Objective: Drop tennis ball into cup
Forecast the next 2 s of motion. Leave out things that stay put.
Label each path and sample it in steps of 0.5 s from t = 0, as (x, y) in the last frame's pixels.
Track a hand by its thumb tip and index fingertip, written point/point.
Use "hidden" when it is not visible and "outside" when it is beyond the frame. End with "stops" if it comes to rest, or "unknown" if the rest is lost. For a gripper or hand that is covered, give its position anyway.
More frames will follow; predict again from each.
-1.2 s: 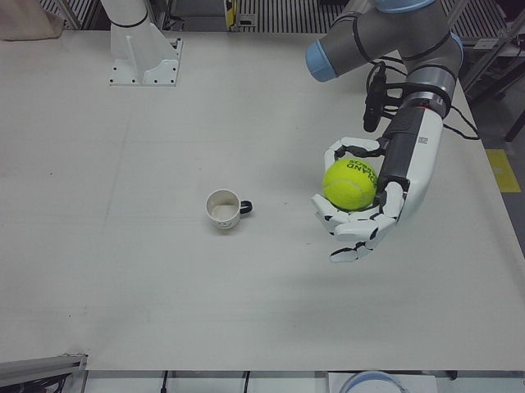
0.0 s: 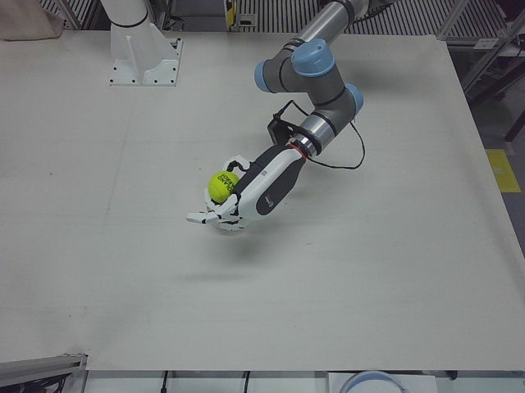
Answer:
yellow tennis ball: (224, 187) (223, 195) (222, 203) (223, 209) (225, 212)
white robot hand: (225, 172)/(187, 218) (216, 173)/(184, 219) (207, 174)/(182, 221) (229, 185)/(207, 228) (244, 192)/(225, 233)

